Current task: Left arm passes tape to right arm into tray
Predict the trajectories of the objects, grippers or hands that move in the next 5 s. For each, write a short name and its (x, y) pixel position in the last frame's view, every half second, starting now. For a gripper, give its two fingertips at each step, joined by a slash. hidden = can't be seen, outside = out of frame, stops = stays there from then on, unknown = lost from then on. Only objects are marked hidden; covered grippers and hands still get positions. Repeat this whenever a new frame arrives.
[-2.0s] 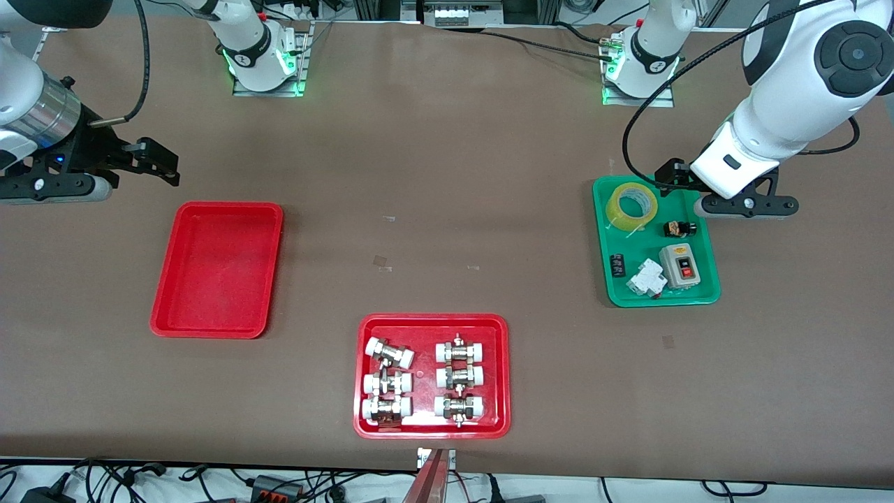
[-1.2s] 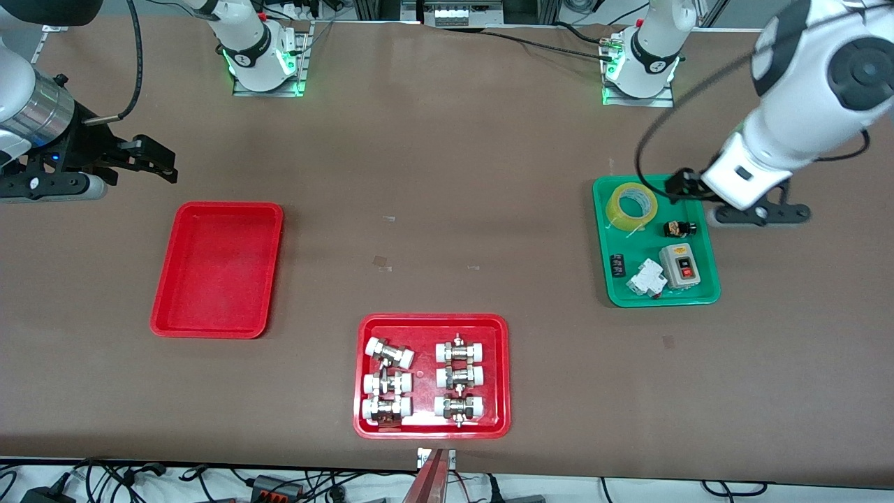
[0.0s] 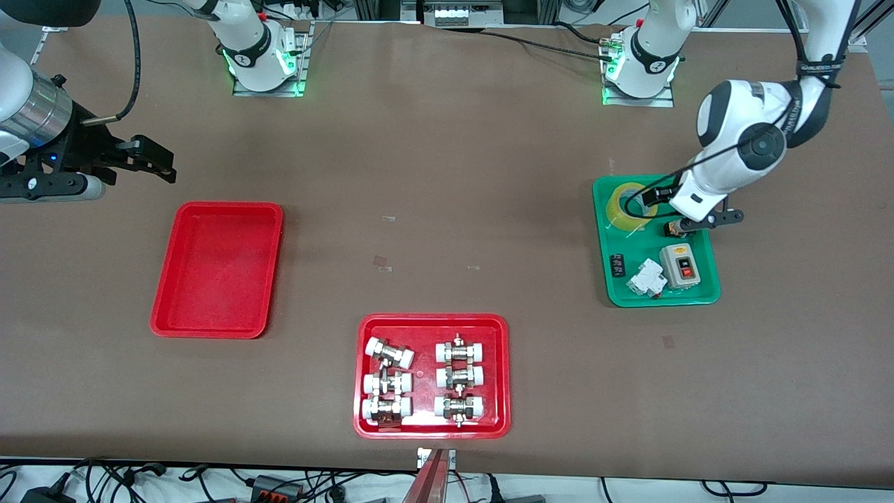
yellow tape roll: (631, 207) (631, 207) (633, 207) (635, 206) (637, 205) (637, 206) (635, 213) (582, 213) (477, 231) (412, 231) (347, 231)
robot's left gripper: (649, 203)/(686, 197) (639, 195)/(674, 189) (637, 195)/(667, 189) (641, 196)/(658, 192) (642, 202)/(662, 197) (650, 203)/(658, 201) (653, 211)/(661, 209) (602, 209)/(611, 206) (483, 226)/(492, 224) (393, 236)/(403, 236) (337, 236)/(347, 236)
robot's right gripper: (117, 180)/(171, 178) (117, 180)/(171, 179) (116, 180)/(171, 179) (116, 180)/(170, 178) (116, 180)/(170, 178) (116, 180)/(170, 178) (116, 180)/(170, 178) (116, 180)/(170, 178) (117, 181)/(171, 179) (121, 182)/(175, 180) (178, 189)/(216, 179)

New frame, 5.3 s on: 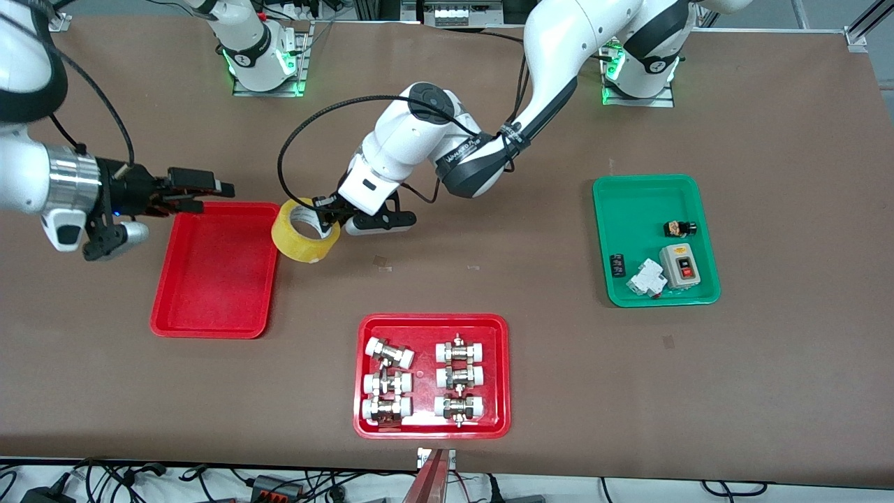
yellow tape roll: (306, 231) (305, 230) (305, 230) (306, 231) (300, 236) (289, 243) (250, 249) (235, 252) (221, 257) (215, 274) (215, 274)
robot's left gripper: (322, 228)/(332, 228) (319, 225)/(328, 224) (322, 228)/(331, 227) (323, 230)/(332, 229) (323, 232)/(332, 231) (325, 256)/(359, 251) (416, 251)/(460, 243) (575, 229)/(622, 226) (614, 228)/(658, 224) (640, 211)/(687, 204) (662, 203)/(713, 196)
robot's right gripper: (204, 206)/(232, 191) (232, 235)/(254, 218) (270, 241)/(294, 225) (283, 241)/(298, 228) (283, 242)/(298, 229) (281, 244)/(295, 231) (226, 251)/(237, 240) (218, 253)/(225, 242) (203, 261)/(218, 239) (179, 276)/(203, 247) (137, 252)/(176, 229)

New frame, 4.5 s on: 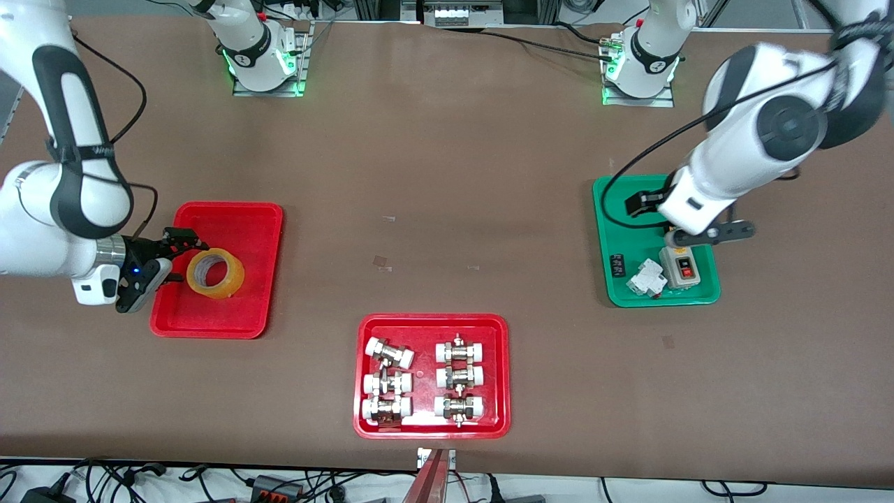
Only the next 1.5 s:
robot's left gripper: (635, 212)/(681, 206) (665, 204)/(716, 197) (668, 213)/(719, 205) (683, 211)/(734, 201)
robot's right gripper: (181, 276)/(205, 247) (142, 257)/(180, 234) (114, 189)/(166, 180) (107, 164)/(159, 167)

